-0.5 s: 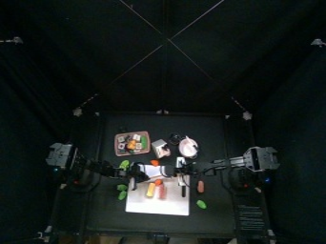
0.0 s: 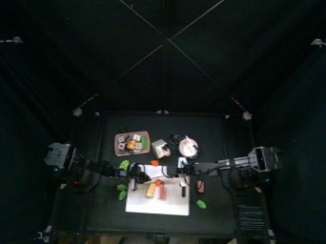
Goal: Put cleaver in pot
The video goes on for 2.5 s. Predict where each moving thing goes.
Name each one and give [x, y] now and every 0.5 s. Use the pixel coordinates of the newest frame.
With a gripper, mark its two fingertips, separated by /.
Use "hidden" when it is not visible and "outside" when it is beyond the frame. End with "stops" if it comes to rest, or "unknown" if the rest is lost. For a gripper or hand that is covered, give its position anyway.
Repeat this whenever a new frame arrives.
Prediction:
toy cleaver: [160, 178] [169, 177] [176, 169] [181, 157] [188, 147] [192, 144]
robot's left gripper: [150, 179]/[150, 185] [152, 164]/[152, 175] [145, 150]/[146, 162] [138, 149]/[140, 161] stops
robot's right gripper: [173, 174]/[173, 172] [181, 174]/[181, 172] [189, 175]/[189, 172] [190, 161]/[191, 159] [198, 157]/[199, 156] [197, 157]/[199, 156]

